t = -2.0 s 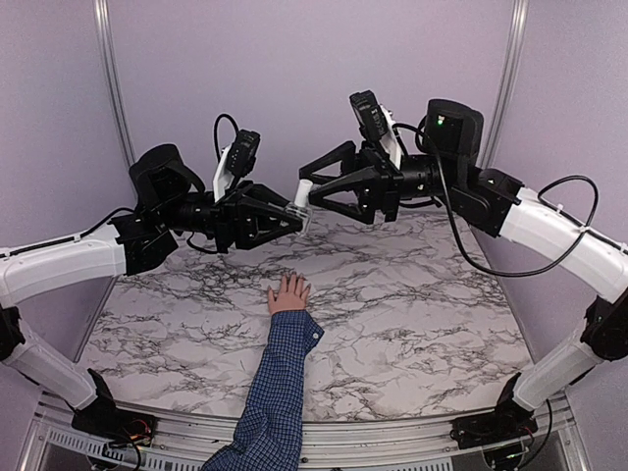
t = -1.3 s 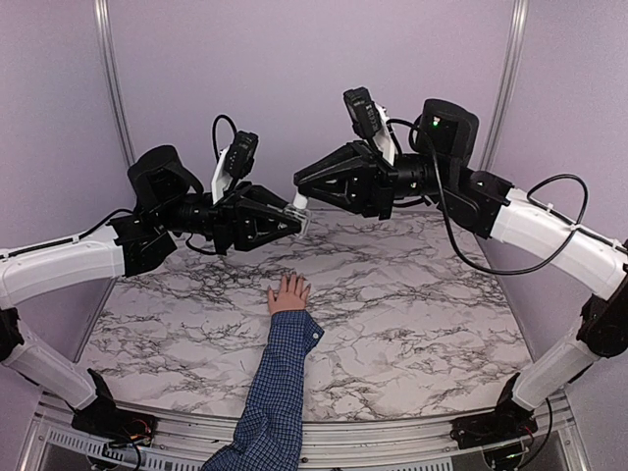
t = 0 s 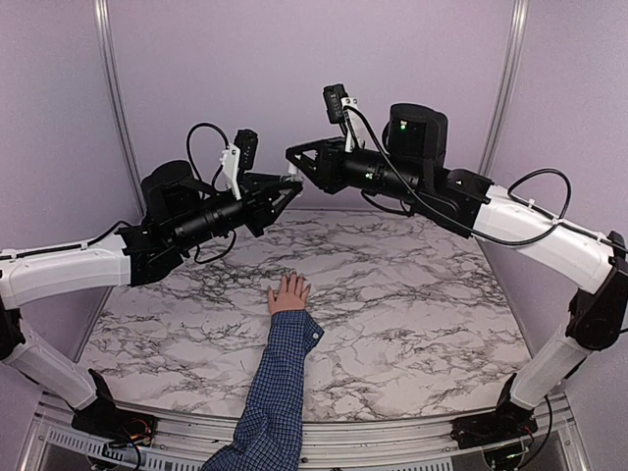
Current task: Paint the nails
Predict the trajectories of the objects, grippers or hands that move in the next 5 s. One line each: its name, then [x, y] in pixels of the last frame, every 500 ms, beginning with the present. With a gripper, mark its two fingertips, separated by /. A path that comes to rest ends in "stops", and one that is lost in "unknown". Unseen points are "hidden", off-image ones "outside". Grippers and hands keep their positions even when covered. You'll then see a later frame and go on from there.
clear nail polish bottle with white cap: [292, 175] [296, 188] [299, 202] [301, 205] [300, 191] [299, 177] [297, 172] [294, 178] [292, 184] [300, 188] [306, 198]
robot's left gripper: [292, 181]/[298, 185] [291, 193]/[293, 199] [302, 207]/[298, 213] [307, 220]/[302, 226] [309, 215]/[305, 222] [306, 184]/[307, 190] [299, 179]/[306, 183] [289, 178]/[295, 183] [297, 190]/[298, 196] [306, 197]/[303, 203] [313, 208]/[309, 214]
robot's right gripper: [287, 154]/[293, 153] [302, 160]/[312, 148] [313, 183]/[304, 165] [300, 193]/[294, 181] [297, 186]/[295, 180] [292, 154]/[293, 151] [290, 151]/[294, 150] [281, 162]/[299, 155] [306, 164]/[311, 144] [315, 185]/[306, 163] [306, 184]/[302, 175]

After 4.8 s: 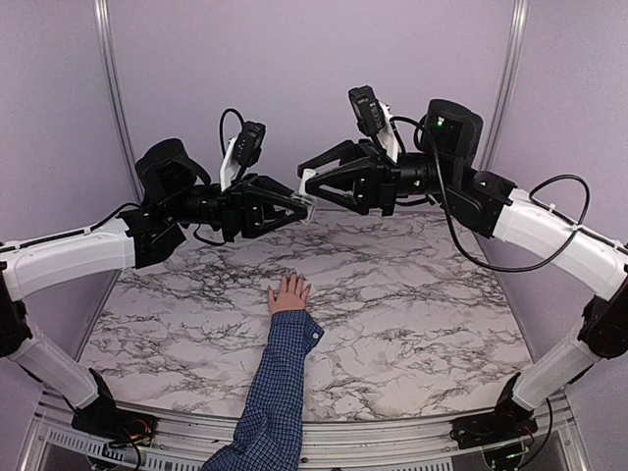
clear nail polish bottle with white cap: [305, 197] [309, 200] [304, 185] [301, 181] [299, 181] [306, 196] [312, 207] [316, 215] [313, 197] [308, 177] [305, 174]
robot's left gripper: [310, 206]/[306, 212] [314, 206]/[310, 212] [307, 185]/[308, 191] [298, 184]/[305, 188] [300, 185]/[307, 189] [309, 201]/[311, 206] [321, 217]/[316, 222] [320, 222]/[315, 227] [319, 201]/[317, 206] [309, 177]/[314, 183] [306, 176]/[315, 180]
robot's right gripper: [309, 185]/[302, 172] [304, 179]/[302, 175] [297, 160]/[298, 158] [292, 161]/[296, 160] [294, 167]/[307, 165] [308, 168]/[313, 155] [313, 189]/[304, 173] [299, 196]/[296, 191] [296, 177]/[295, 172] [288, 154]/[291, 152] [294, 152]/[298, 151]

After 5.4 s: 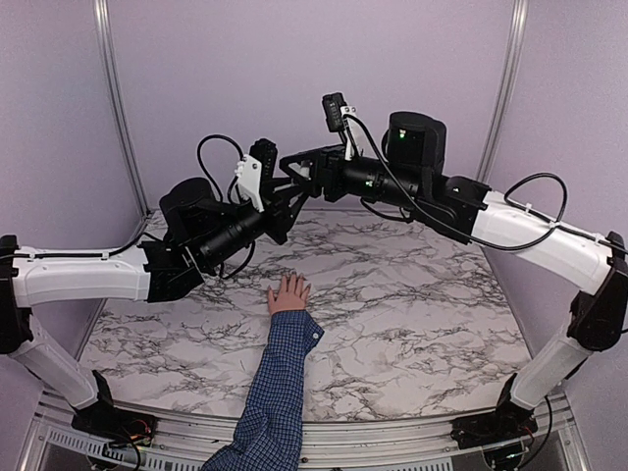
clear nail polish bottle with white cap: [299, 184] [303, 200] [316, 217] [316, 218] [315, 217] [312, 214] [306, 206] [301, 197] [298, 196] [290, 193] [297, 201]
robot's left gripper: [302, 181]/[310, 186] [293, 192]/[296, 198] [321, 224]/[319, 230] [320, 227]/[317, 234] [320, 225]/[317, 232] [313, 213]/[313, 220] [297, 198]/[302, 204] [292, 202]/[300, 207] [296, 200]/[304, 205] [282, 186]/[287, 190] [301, 209]/[298, 216]
robot's right gripper: [282, 163]/[298, 158] [306, 174]/[320, 155] [330, 197]/[319, 172] [325, 199]/[315, 183] [315, 198]/[312, 192] [310, 187]/[308, 183] [293, 175]/[295, 173] [292, 180]/[297, 180] [296, 177]/[304, 177] [327, 156]/[341, 153] [325, 172]/[321, 157]

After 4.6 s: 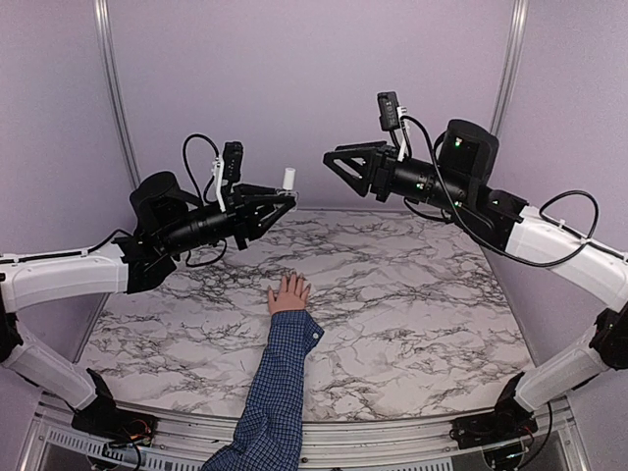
clear nail polish bottle with white cap: [287, 191] [301, 205] [316, 223] [316, 223] [316, 220] [315, 207] [312, 187] [310, 180] [313, 183] [316, 186] [303, 179]
robot's left gripper: [290, 196]/[293, 202] [306, 213]/[302, 220] [320, 231]/[314, 237] [320, 230]/[314, 236] [321, 228]/[315, 234] [319, 212]/[316, 218] [317, 190]/[317, 197] [309, 184]/[313, 189] [311, 189]/[318, 194] [314, 187]/[322, 191] [305, 184]/[310, 189]
robot's right gripper: [326, 158]/[336, 152] [328, 171]/[320, 155] [309, 190]/[298, 174] [306, 197]/[297, 183] [302, 198]/[299, 193] [299, 185]/[298, 180] [295, 162]/[295, 159] [292, 158]/[295, 156] [302, 164]/[306, 164] [308, 162]/[313, 163] [318, 147]/[336, 144]

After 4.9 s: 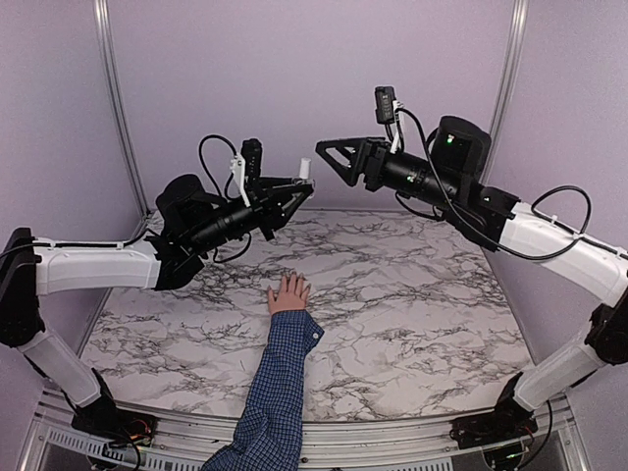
clear nail polish bottle with white cap: [303, 180] [299, 176] [307, 195] [308, 200] [310, 202] [310, 200] [306, 193] [301, 187] [297, 182] [300, 173] [298, 174]
robot's left gripper: [305, 184]/[310, 189] [307, 183]/[301, 189] [313, 204]/[305, 209] [315, 208]/[307, 213] [316, 209]/[309, 214] [315, 206]/[307, 212] [311, 193]/[307, 200] [303, 188]/[302, 195] [293, 183]/[296, 190] [300, 174]/[307, 181] [298, 175]/[304, 181]
robot's right gripper: [318, 147]/[336, 144] [340, 152]/[328, 133] [317, 170]/[298, 151] [304, 172]/[295, 163] [301, 178]/[293, 170] [296, 175]/[292, 171] [290, 163]/[289, 160] [285, 161]/[285, 158] [283, 159]/[285, 157] [292, 150]/[295, 149] [297, 148]/[307, 147]

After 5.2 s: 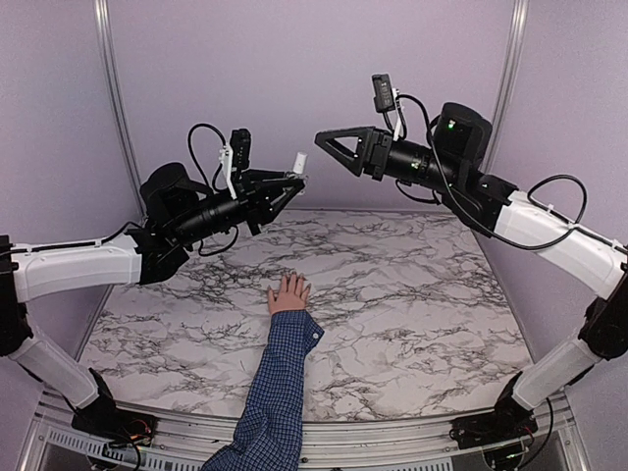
clear nail polish bottle with white cap: [297, 175] [307, 177] [312, 179] [311, 178] [309, 176] [307, 171] [305, 169] [306, 171] [310, 173] [335, 212] [361, 254]
robot's left gripper: [298, 178]/[302, 184] [310, 180]/[308, 186] [315, 183]/[312, 188] [316, 185]/[313, 190] [312, 177]/[311, 183] [306, 172]/[310, 178] [302, 172]/[309, 178] [298, 177]/[306, 183] [281, 178]/[313, 207] [244, 169]/[276, 179] [217, 172]/[250, 171]
robot's right gripper: [317, 138]/[325, 136] [333, 143]/[325, 131] [315, 159]/[308, 149] [310, 157]/[308, 154] [306, 151]/[306, 149] [302, 149]/[303, 147] [302, 151]/[304, 149] [300, 154]/[303, 153] [308, 150]/[311, 149] [337, 168]/[340, 167] [361, 234]/[365, 232]

